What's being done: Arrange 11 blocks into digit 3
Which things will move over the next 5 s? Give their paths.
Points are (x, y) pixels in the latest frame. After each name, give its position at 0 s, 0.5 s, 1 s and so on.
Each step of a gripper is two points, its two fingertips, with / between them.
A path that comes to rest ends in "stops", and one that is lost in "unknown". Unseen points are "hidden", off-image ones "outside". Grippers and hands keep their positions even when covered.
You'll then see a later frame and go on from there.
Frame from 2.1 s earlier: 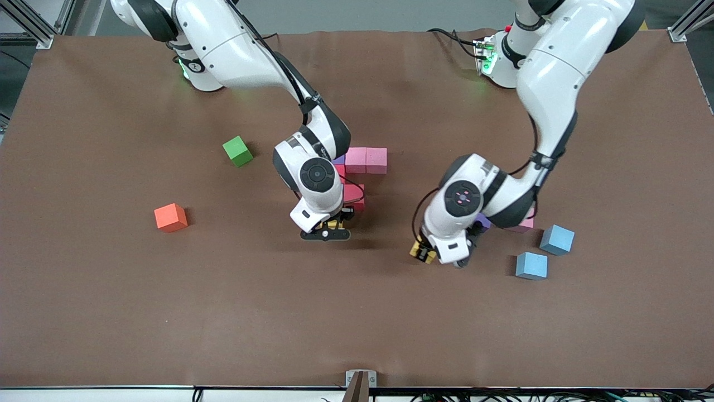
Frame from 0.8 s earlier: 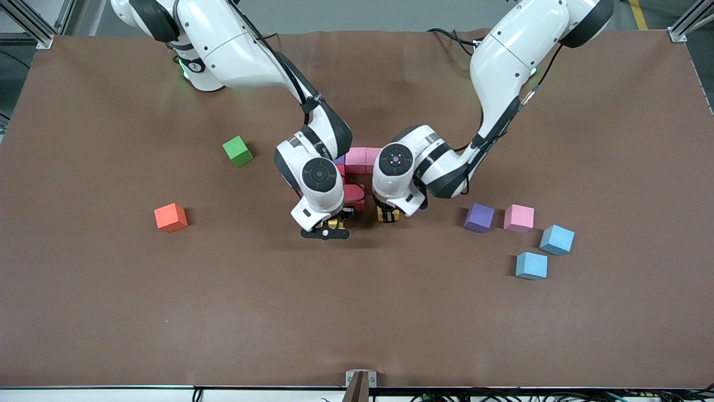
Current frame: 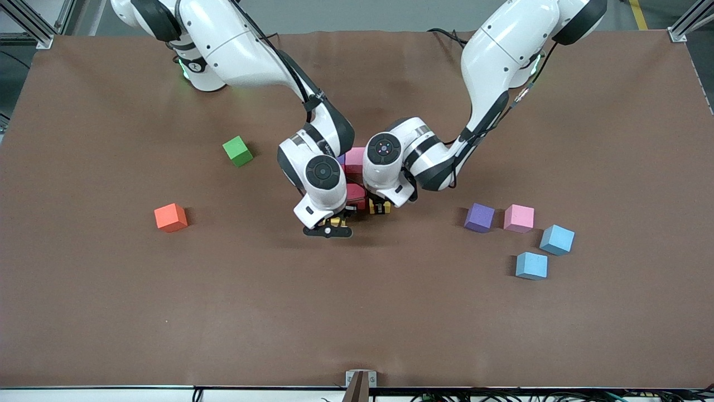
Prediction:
robot's left gripper: (377, 209)/(376, 191) (375, 208)/(374, 191) (375, 208)/(374, 191) (374, 208)/(374, 191) (374, 206)/(374, 189) (374, 205)/(373, 188) (373, 204)/(373, 188) (372, 204)/(372, 187) (372, 207)/(372, 181) (370, 208)/(370, 181) (401, 220)/(402, 190)
robot's right gripper: (326, 217)/(343, 217) (326, 216)/(343, 217) (325, 217)/(342, 218) (324, 219)/(341, 219) (324, 217)/(341, 218) (324, 217)/(341, 217) (322, 216)/(343, 217) (318, 215)/(347, 216) (315, 219)/(345, 219) (273, 215)/(307, 219) (226, 215)/(261, 219)

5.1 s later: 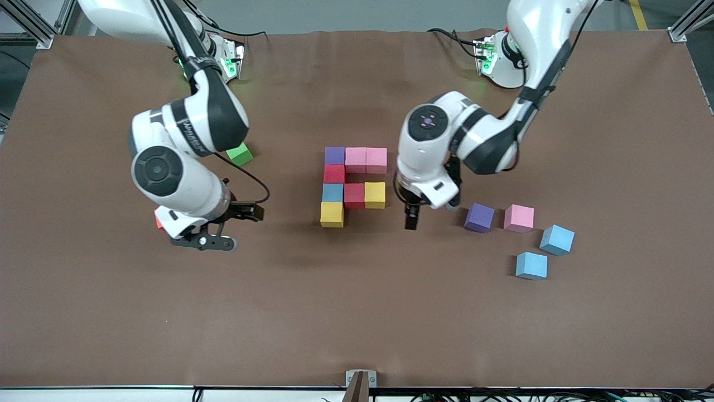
light blue block: (531, 266) (531, 266) (531, 266) (531, 266) (531, 266) (531, 266) (531, 266) (534, 268) (536, 271) (530, 271) (514, 270)
robot's left gripper: (409, 225)/(411, 195) (462, 245)/(470, 214) (512, 259)/(531, 233) (527, 257)/(558, 249) (521, 258)/(553, 264) (517, 261)/(548, 267) (518, 264)/(545, 269) (526, 267)/(545, 270) (530, 273)/(549, 274) (526, 275)/(545, 270) (509, 274)/(526, 267)
robot's right gripper: (219, 214)/(255, 218) (149, 197)/(186, 201) (109, 189)/(150, 193) (79, 207)/(119, 213) (105, 215)/(138, 222) (126, 204)/(151, 220) (137, 198)/(152, 222) (149, 201)/(160, 225) (152, 206)/(162, 230) (155, 209)/(165, 232) (158, 208)/(168, 232)

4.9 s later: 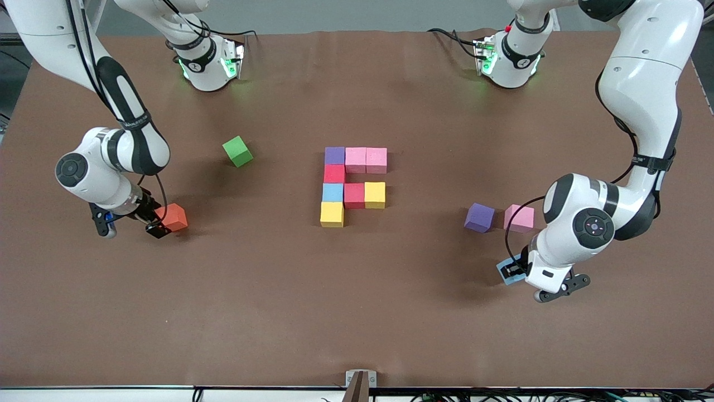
orange block: (171, 218) (172, 218) (186, 217) (222, 225) (264, 232) (293, 240) (307, 244) (319, 245) (324, 244) (327, 241) (330, 238)
robot's right gripper: (157, 208)/(167, 232) (164, 210)/(172, 229) (179, 211)/(187, 225) (213, 220)/(220, 235) (261, 229)/(274, 241) (287, 241)/(306, 245) (299, 246)/(319, 245) (310, 247)/(329, 245) (315, 247)/(334, 244) (316, 246)/(335, 243) (320, 243)/(338, 240)

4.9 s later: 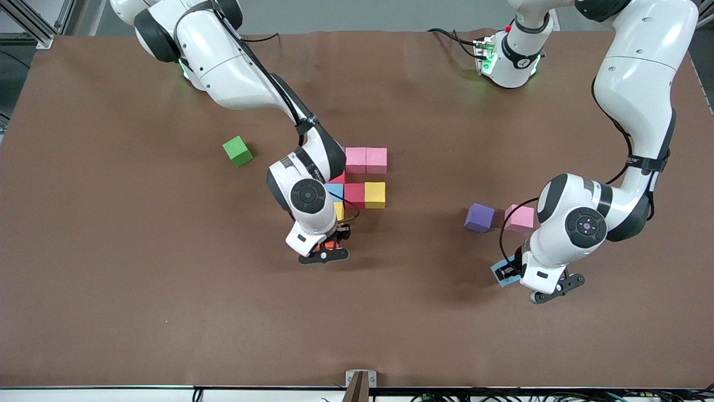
robot's right gripper: (319, 244)/(337, 241) (321, 241)/(340, 239) (322, 241)/(340, 239) (322, 241)/(340, 239) (322, 240)/(341, 238) (323, 240)/(341, 237) (323, 239)/(341, 237) (323, 239)/(341, 237) (318, 239)/(346, 235) stops

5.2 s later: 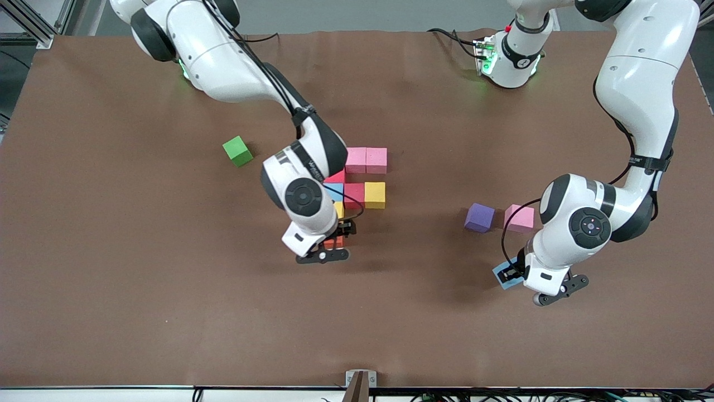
light blue block: (510, 275) (509, 275) (505, 274) (494, 271) (473, 266) (434, 252) (411, 246) (384, 246) (369, 244) (361, 238) (358, 237)
robot's left gripper: (504, 278)/(522, 269) (504, 278)/(521, 269) (501, 277)/(518, 268) (494, 276)/(510, 267) (468, 272)/(482, 259) (432, 258)/(440, 241) (411, 254)/(412, 235) (385, 252)/(382, 234) (371, 250)/(368, 232) (361, 243)/(359, 226) (357, 243)/(355, 226)
robot's right gripper: (314, 238)/(345, 235) (243, 249)/(278, 248) (133, 248)/(169, 253) (100, 222)/(138, 226) (88, 188)/(126, 192) (52, 175)/(94, 179) (32, 178)/(74, 184) (38, 175)/(81, 180) (32, 165)/(77, 169) (31, 151)/(76, 155) (28, 140)/(72, 142)

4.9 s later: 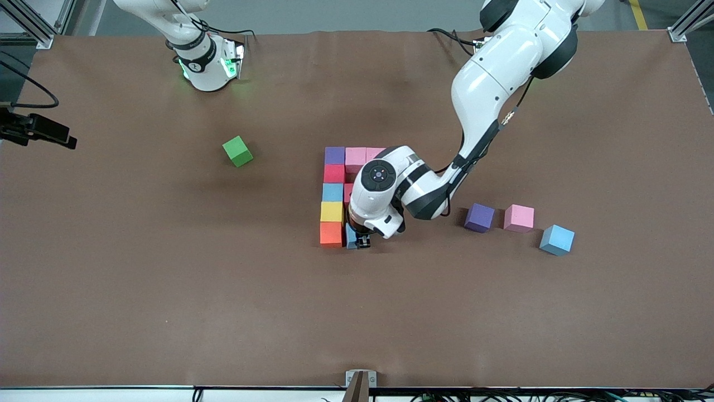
robot's left gripper: (358, 243)/(356, 225) (357, 243)/(355, 226) (354, 244)/(352, 227) (356, 250)/(352, 222) (359, 249)/(358, 220) (425, 251)/(426, 221) (512, 245)/(516, 215) (548, 238)/(558, 211) (562, 242)/(573, 216) (559, 252)/(565, 225) (555, 250)/(562, 225)
robot's right gripper: (29, 141)/(74, 144) (24, 136)/(69, 137) (14, 127)/(62, 127) (9, 108)/(58, 108) (13, 114)/(61, 114) (13, 115)/(61, 114) (18, 116)/(65, 115) stops

